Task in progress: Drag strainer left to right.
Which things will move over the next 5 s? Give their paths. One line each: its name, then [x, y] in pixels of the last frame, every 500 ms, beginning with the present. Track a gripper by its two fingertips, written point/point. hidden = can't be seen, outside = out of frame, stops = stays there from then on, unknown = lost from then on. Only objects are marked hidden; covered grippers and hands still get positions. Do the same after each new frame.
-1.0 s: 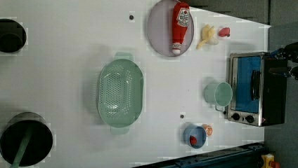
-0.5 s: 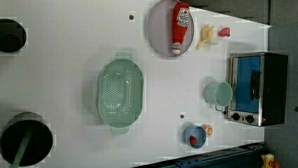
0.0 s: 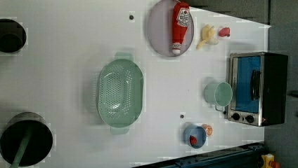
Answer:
green oval strainer: [121, 93] [121, 93] [121, 93] [121, 93] [124, 92] [135, 90] [138, 91] [157, 85] [178, 84] [190, 86] [195, 87]
black robot gripper: [290, 94]/[297, 112] [182, 92]/[198, 113] [137, 100]/[149, 123] [122, 93]/[129, 116] [129, 83]/[132, 105] [136, 83]/[138, 104] [142, 83]/[144, 105] [163, 77]/[164, 97] [183, 78]/[183, 97] [194, 78]/[194, 97] [197, 80]/[200, 98]

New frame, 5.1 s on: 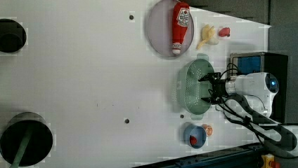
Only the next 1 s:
black robot gripper: [198, 81]/[201, 98] [207, 76]/[217, 93] [251, 72]/[259, 92]

